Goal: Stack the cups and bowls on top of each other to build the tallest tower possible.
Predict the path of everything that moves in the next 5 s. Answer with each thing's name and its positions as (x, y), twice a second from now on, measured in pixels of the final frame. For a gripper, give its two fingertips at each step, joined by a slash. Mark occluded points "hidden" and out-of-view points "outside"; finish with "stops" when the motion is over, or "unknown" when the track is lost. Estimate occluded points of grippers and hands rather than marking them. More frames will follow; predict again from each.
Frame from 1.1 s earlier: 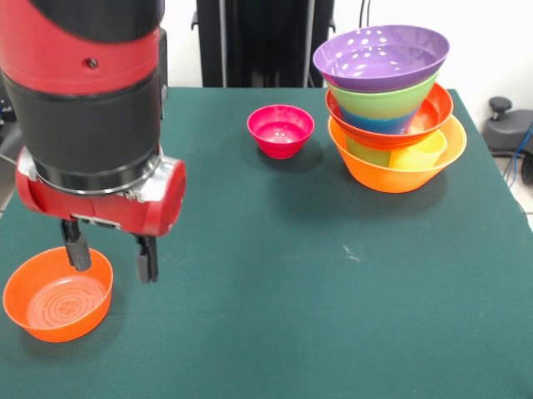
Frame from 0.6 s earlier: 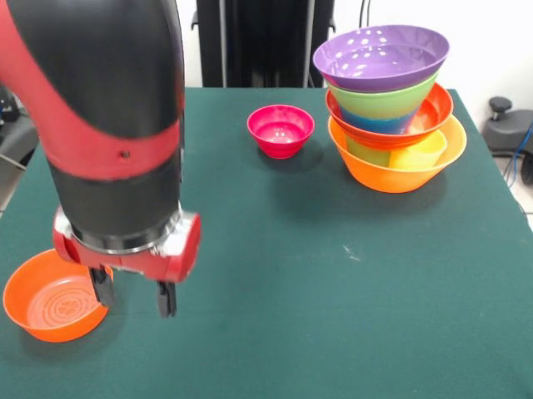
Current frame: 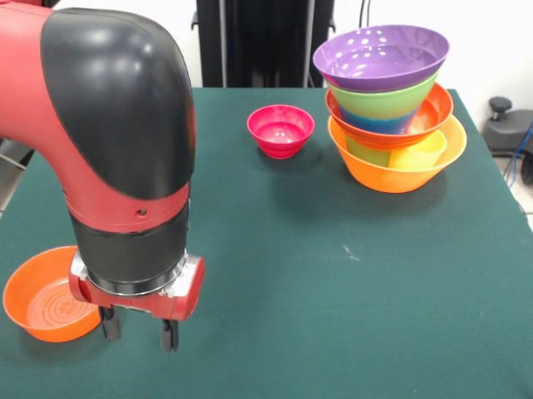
gripper: (164, 348)/(123, 339) (154, 358)/(113, 349) (150, 337)/(109, 328) (138, 303)/(97, 293) (122, 286)/(80, 275) (105, 280)/(65, 268) (99, 273)/(62, 261) (115, 279)/(81, 269) (148, 279)/(116, 271) (148, 278)/(115, 271) (143, 278)/(110, 272)

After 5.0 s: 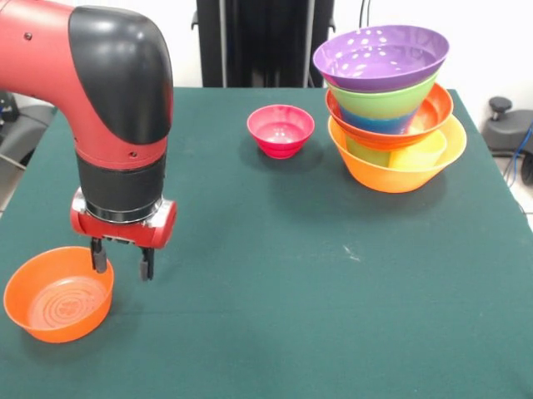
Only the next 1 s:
gripper: (143, 278)/(110, 272) (136, 285)/(103, 279) (126, 300)/(119, 299)

